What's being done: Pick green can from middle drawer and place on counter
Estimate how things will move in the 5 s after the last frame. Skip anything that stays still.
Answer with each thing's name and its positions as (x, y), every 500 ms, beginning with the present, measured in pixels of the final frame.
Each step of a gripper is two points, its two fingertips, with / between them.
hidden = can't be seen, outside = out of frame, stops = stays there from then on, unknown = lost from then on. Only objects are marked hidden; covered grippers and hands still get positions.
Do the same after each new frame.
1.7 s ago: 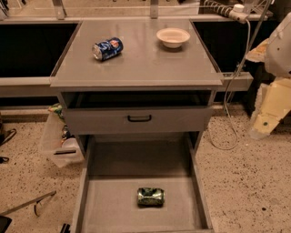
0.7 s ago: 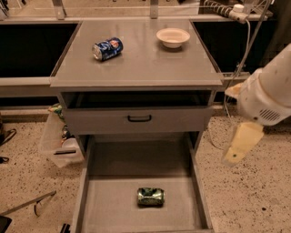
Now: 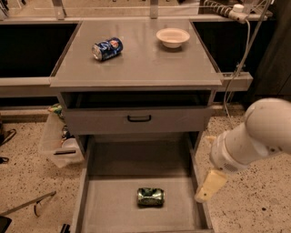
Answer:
green can: (151, 197) (151, 197) (151, 197) (151, 197) (151, 197) (151, 197) (151, 197) (149, 197) (146, 197) stops
robot gripper: (199, 199)/(206, 137) (197, 197)/(205, 136) (190, 200)/(198, 142) (178, 205)/(188, 153) (162, 209)/(176, 164) (156, 211)/(169, 168) (149, 213)/(163, 172) (142, 216)/(156, 178) (140, 214)/(153, 182) (140, 209)/(153, 182) (140, 207)/(152, 183)

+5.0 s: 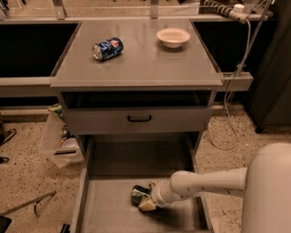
green can: (145, 196) (147, 190) (150, 185) (143, 166) (137, 148) (134, 135) (128, 91) (124, 57) (126, 53) (130, 48) (140, 41)
robot gripper: (140, 207)/(152, 183) (143, 201)/(153, 180) (147, 196)/(155, 176) (140, 179)/(148, 157) (134, 162)/(142, 138) (131, 149)/(140, 124) (124, 109)/(135, 80) (120, 77)/(132, 45) (122, 72)/(134, 40) (126, 66)/(137, 36) (135, 56)/(147, 33)

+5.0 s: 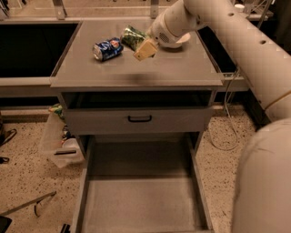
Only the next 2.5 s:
green can: (140, 41) (144, 52) (145, 56) stops
robot gripper: (135, 56)/(147, 33) (140, 64)/(151, 44) (141, 68)/(153, 49) (141, 70)/(152, 51) (140, 71)/(152, 52) (139, 75)/(155, 48)

